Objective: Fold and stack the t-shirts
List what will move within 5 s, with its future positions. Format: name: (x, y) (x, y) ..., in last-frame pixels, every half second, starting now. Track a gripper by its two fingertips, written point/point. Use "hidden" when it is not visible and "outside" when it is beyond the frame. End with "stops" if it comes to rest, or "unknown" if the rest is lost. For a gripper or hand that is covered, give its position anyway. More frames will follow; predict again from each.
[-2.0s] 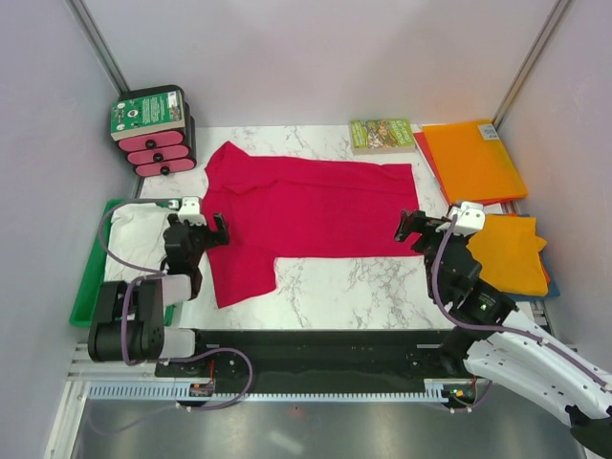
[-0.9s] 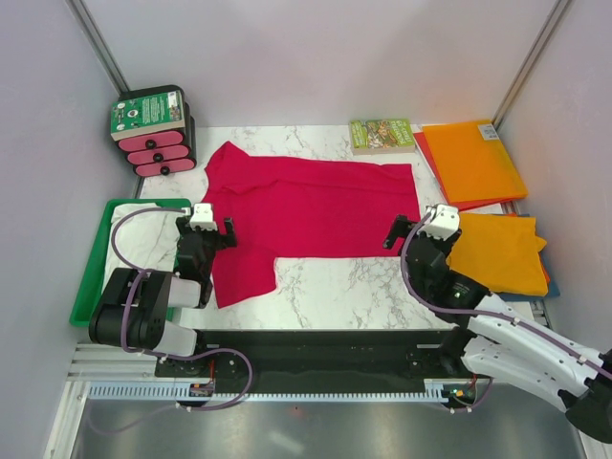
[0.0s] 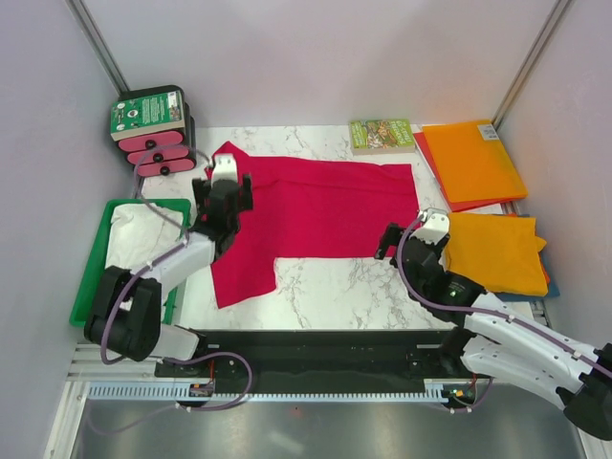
robot's left gripper: (210, 194)/(240, 191) (225, 266)/(255, 255) (204, 276)/(234, 260) (236, 279)/(241, 277) (221, 304)/(240, 292) (225, 305)/(238, 296) (238, 294)/(238, 294) (238, 293)/(238, 293) (237, 287)/(237, 287) stops
robot's right gripper: (382, 236)/(415, 242) (366, 241)/(402, 239) (378, 240)/(410, 242) (371, 244)/(377, 243) (362, 251)/(374, 249) (362, 252)/(375, 251) (363, 254)/(375, 252) (376, 251)/(388, 251) (390, 249)/(410, 254) (409, 250)/(426, 258) (409, 254)/(425, 262)

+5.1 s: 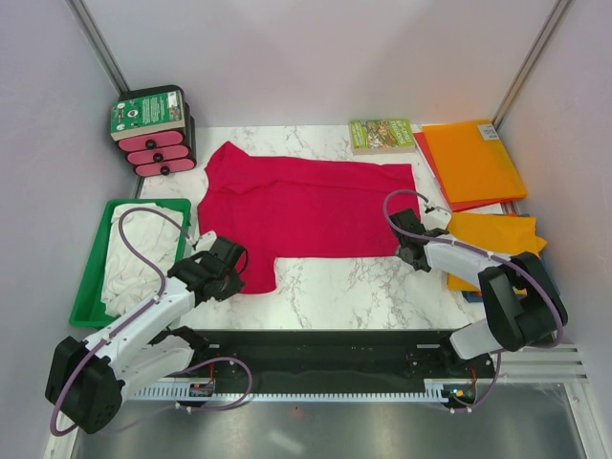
red t-shirt: (295, 214) (295, 214) (297, 215) (301, 216) (306, 220) (310, 223) (315, 213) (318, 206) (320, 202) stops
robot's left gripper: (237, 288)/(237, 288) (237, 289)/(237, 289) (237, 289)/(237, 289) (236, 288)/(236, 288) (238, 287)/(238, 287) (231, 276)/(231, 276) (235, 243)/(235, 243) (236, 207)/(236, 207) (242, 183)/(242, 183) (246, 177)/(246, 177) (250, 173)/(250, 173)
robot's right gripper: (409, 254)/(425, 262) (410, 245)/(426, 253) (415, 249)/(429, 257) (422, 254)/(422, 254) (429, 259)/(429, 259) (429, 262)/(429, 262) (430, 244)/(430, 244) (437, 240)/(437, 240) (432, 223)/(432, 223) (432, 213)/(432, 213) (431, 212)/(431, 212)

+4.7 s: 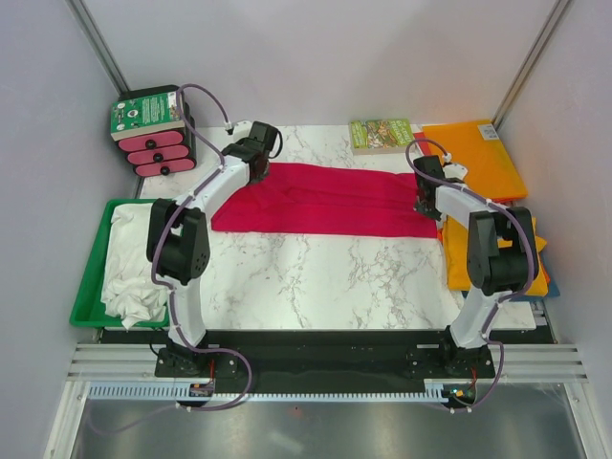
red t-shirt: (320, 199) (320, 198) (320, 198) (320, 198) (319, 198) (314, 207) (309, 218) stops
robot's left gripper: (248, 179)/(248, 179) (250, 168)/(250, 168) (240, 173)/(266, 164) (249, 191)/(249, 191) (247, 216)/(247, 216) (237, 226)/(237, 226) (220, 248)/(241, 237) (229, 239)/(240, 232) (240, 236)/(240, 236) (232, 246)/(232, 246) (229, 245)/(229, 245)
robot's right gripper: (431, 215)/(431, 215) (431, 210)/(431, 210) (424, 205)/(434, 212) (412, 205)/(412, 205) (404, 217)/(404, 217) (398, 222)/(398, 222) (388, 233)/(396, 235) (321, 221)/(321, 221) (306, 218)/(306, 218) (277, 223)/(291, 218) (265, 227)/(265, 227)

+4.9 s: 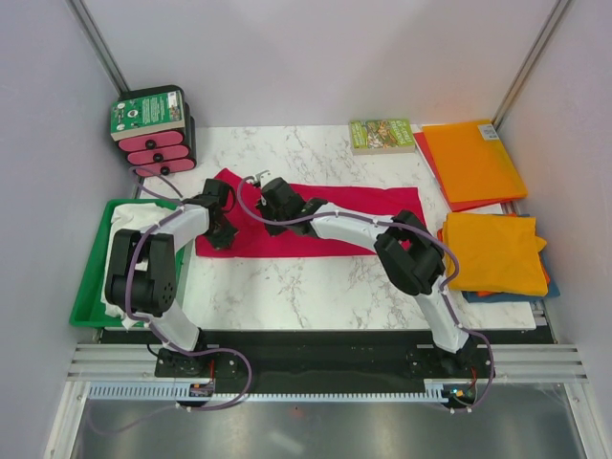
robot's left gripper: (229, 245)/(229, 245) (229, 246)/(229, 246) (229, 246)/(229, 246) (229, 246)/(229, 246) (228, 248)/(228, 248) (228, 248)/(228, 248) (228, 248)/(228, 248) (228, 248)/(228, 248) (229, 248)/(229, 248) (232, 241)/(236, 238) (254, 267)/(257, 265)
robot's right gripper: (268, 226)/(268, 226) (256, 229)/(256, 229) (256, 213)/(256, 213) (259, 210)/(269, 207) (243, 224)/(255, 219) (252, 229)/(259, 225) (260, 220)/(260, 220) (267, 185)/(267, 185) (294, 198)/(302, 196) (370, 164)/(370, 164) (372, 186)/(372, 186)

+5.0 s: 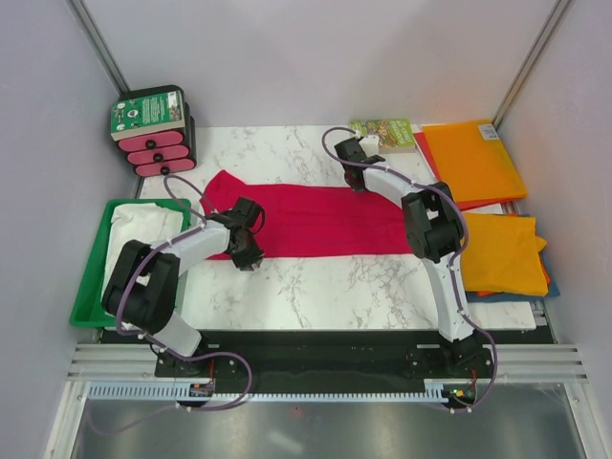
red t-shirt: (309, 220) (312, 223) (320, 229) (307, 241) (304, 242) (305, 238) (308, 225) (308, 217) (308, 218) (307, 222) (307, 227)
robot's left gripper: (254, 268)/(257, 266) (254, 261)/(257, 259) (266, 221)/(270, 219) (291, 181)/(296, 179) (275, 177)/(279, 176) (280, 228)/(280, 228) (290, 212)/(290, 212) (280, 207)/(281, 207) (286, 264)/(286, 264) (276, 284)/(276, 284) (274, 248)/(275, 248)
robot's right gripper: (372, 186)/(372, 186) (381, 206)/(381, 206) (360, 257)/(360, 257) (327, 281)/(327, 281) (338, 182)/(338, 182) (329, 215)/(329, 215) (324, 199)/(324, 199) (327, 195)/(347, 195) (331, 254)/(337, 253) (328, 268)/(335, 268) (336, 205)/(336, 205)

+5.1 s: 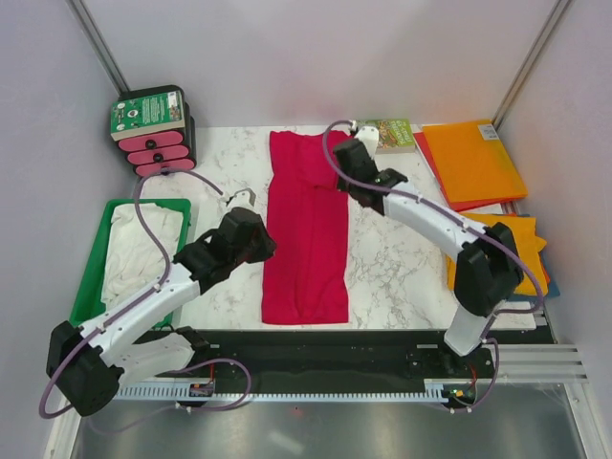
robot's left gripper: (274, 245)/(275, 245) (271, 272)/(271, 272) (265, 273)/(271, 272) (253, 309)/(267, 306) (255, 315)/(267, 312) (259, 316)/(269, 314) (268, 317)/(268, 317) stops
robot's right gripper: (346, 180)/(346, 180) (335, 206)/(335, 206) (334, 202)/(362, 201) (335, 245)/(368, 240) (338, 265)/(370, 261) (337, 273)/(369, 270) (339, 281)/(372, 279) (335, 307)/(357, 305) (338, 311)/(358, 311) (345, 316)/(358, 316) (351, 318)/(351, 318)

